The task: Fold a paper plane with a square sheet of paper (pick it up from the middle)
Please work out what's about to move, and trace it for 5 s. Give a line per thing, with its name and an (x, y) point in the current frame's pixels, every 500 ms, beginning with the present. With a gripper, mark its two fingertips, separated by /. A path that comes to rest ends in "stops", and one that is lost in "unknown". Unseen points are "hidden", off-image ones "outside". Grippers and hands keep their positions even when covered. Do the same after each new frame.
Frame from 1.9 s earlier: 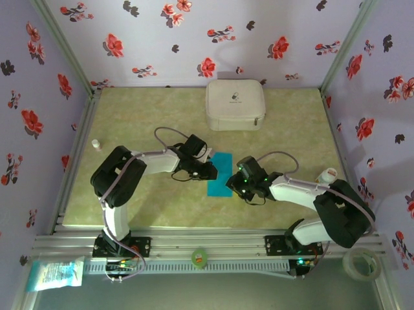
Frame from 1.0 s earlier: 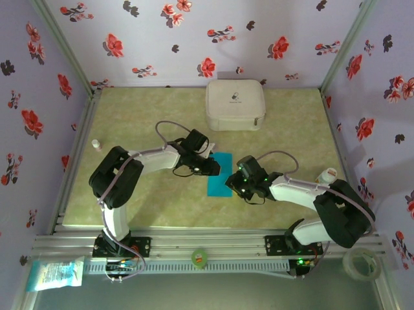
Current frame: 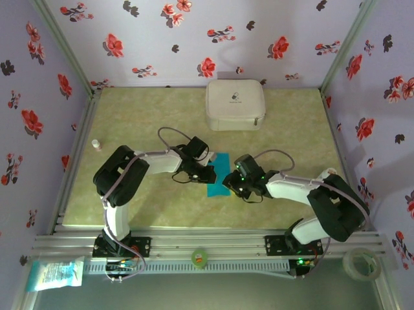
blue sheet of paper: (219, 174) (219, 174) (219, 174) (219, 173) (226, 168) (240, 167) (229, 170) (219, 173) stops
robot's left gripper: (214, 182)/(215, 182) (215, 182)/(216, 182) (216, 183)/(217, 183) (215, 177)/(218, 177) (191, 161)/(196, 161) (165, 159)/(170, 157) (147, 161)/(153, 157) (158, 163)/(164, 160) (183, 168)/(187, 166) (194, 171)/(198, 169) (202, 175)/(206, 173)
robot's right gripper: (225, 184)/(230, 189) (221, 176)/(227, 182) (223, 170)/(228, 175) (226, 172)/(226, 173) (231, 159)/(231, 160) (244, 153)/(245, 153) (210, 169)/(214, 168) (218, 165)/(222, 165) (223, 174)/(224, 174) stops

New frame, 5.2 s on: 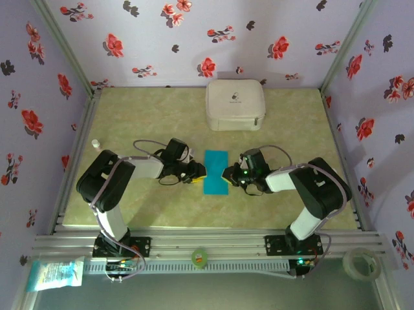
blue sheet of paper: (216, 172) (216, 172) (215, 171) (213, 171) (211, 170) (210, 170) (210, 170) (210, 170) (208, 169) (205, 169) (201, 174)
robot's left gripper: (203, 178)/(207, 175) (204, 178)/(207, 176) (205, 176)/(205, 176) (202, 172)/(202, 172) (201, 174)/(201, 173) (201, 174)/(201, 174) (201, 174)/(201, 174) (201, 174)/(201, 174) (193, 171)/(198, 168) (178, 162)/(184, 158) (196, 151)/(198, 150)
robot's right gripper: (222, 176)/(223, 177) (222, 176)/(223, 177) (221, 174)/(224, 177) (209, 178)/(216, 175) (201, 194)/(208, 185) (203, 193)/(209, 184) (203, 189)/(207, 183) (205, 186)/(206, 185) (205, 186)/(205, 186) (201, 184)/(201, 184) (197, 187)/(197, 187)

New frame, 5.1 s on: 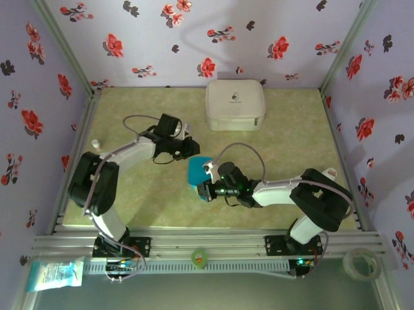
robot's left gripper: (199, 153)/(201, 152) (200, 165)/(201, 165) stops
robot's right gripper: (197, 187)/(197, 187) (197, 187)/(197, 187) (207, 184)/(207, 183) (209, 180)/(209, 180) stops

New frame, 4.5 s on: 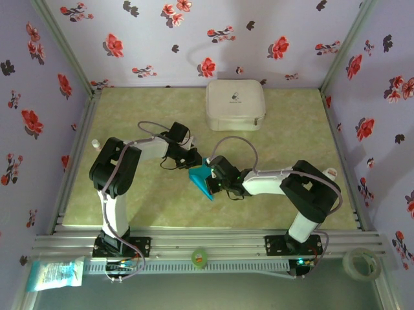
robot's left gripper: (200, 166)/(202, 165) (200, 166)/(202, 165) (200, 164)/(203, 163) (196, 160)/(196, 160) (201, 174)/(201, 174) (201, 179)/(201, 179) stops
robot's right gripper: (209, 181)/(209, 181) (210, 181)/(210, 181) (210, 182)/(210, 182) (209, 181)/(210, 181) (209, 181)/(210, 181) (209, 181)/(210, 181) (209, 181)/(210, 181) (209, 181)/(210, 181) (207, 181)/(212, 179) (203, 182)/(204, 182) (199, 188)/(199, 188)

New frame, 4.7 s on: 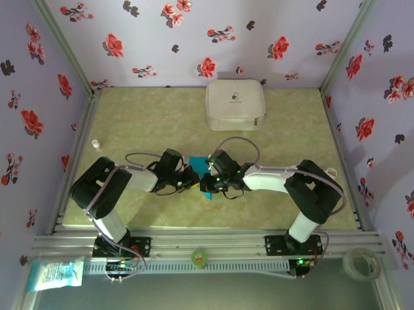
robot's left gripper: (201, 182)/(201, 182) (201, 181)/(201, 181) (201, 181)/(201, 181) (201, 181)/(201, 181) (202, 181)/(202, 181) (202, 181)/(202, 181) (202, 181)/(202, 181) (201, 173)/(202, 173) (201, 181)/(202, 180) (195, 175)/(196, 174) (188, 171)/(188, 171)
robot's right gripper: (201, 188)/(201, 188) (200, 190)/(200, 190) (202, 193)/(202, 193) (204, 195)/(205, 195) (211, 200)/(211, 200) (202, 187)/(202, 187) (206, 190)/(206, 190) stops

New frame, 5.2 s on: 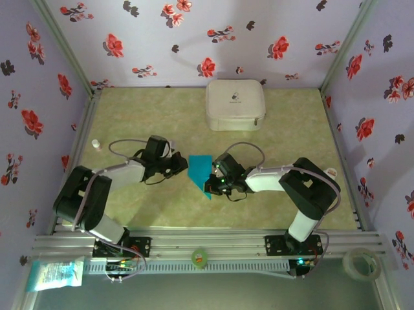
robot's left gripper: (189, 166)/(189, 166) (203, 183)/(203, 183) (199, 182)/(199, 182) (186, 175)/(186, 175) (195, 175)/(195, 175) (197, 179)/(197, 179) (197, 179)/(197, 179) (197, 179)/(197, 179) (195, 182)/(195, 182) (183, 173)/(187, 170) (180, 176)/(185, 171)
robot's right gripper: (206, 189)/(206, 189) (207, 190)/(207, 190) (206, 189)/(206, 189) (206, 189)/(207, 189) (207, 189)/(207, 189) (204, 186)/(204, 186) (202, 188)/(202, 188) (212, 198)/(212, 198) (219, 181)/(222, 182) (209, 179)/(214, 180) (209, 178)/(209, 178)

